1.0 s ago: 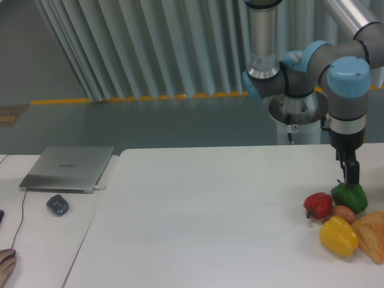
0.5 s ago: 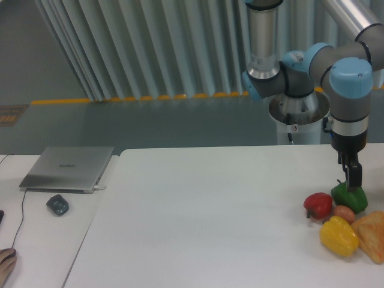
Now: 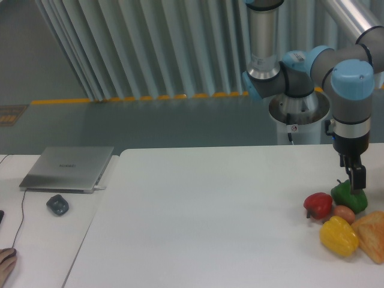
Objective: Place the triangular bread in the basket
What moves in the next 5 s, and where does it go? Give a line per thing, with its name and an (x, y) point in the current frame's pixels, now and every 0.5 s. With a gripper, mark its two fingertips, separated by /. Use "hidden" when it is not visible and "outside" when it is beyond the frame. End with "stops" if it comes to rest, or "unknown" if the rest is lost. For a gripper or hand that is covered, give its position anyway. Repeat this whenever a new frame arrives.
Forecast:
triangular bread: (373, 235) (373, 235) (373, 235) (373, 236) (373, 238) (374, 238) (375, 236) (382, 208) hidden hidden hidden
gripper: (358, 192)/(347, 167) (379, 218)/(364, 192) outside/(378, 209) outside/(377, 215) outside/(371, 216) outside/(374, 222) (382, 231)/(382, 231) outside outside outside outside

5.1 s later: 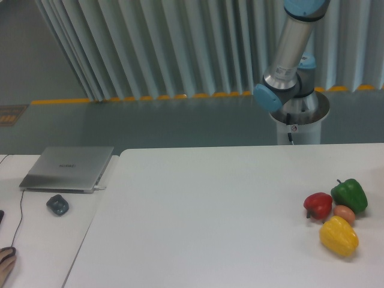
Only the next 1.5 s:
gripper: outside outside outside (371, 185)/(363, 159)

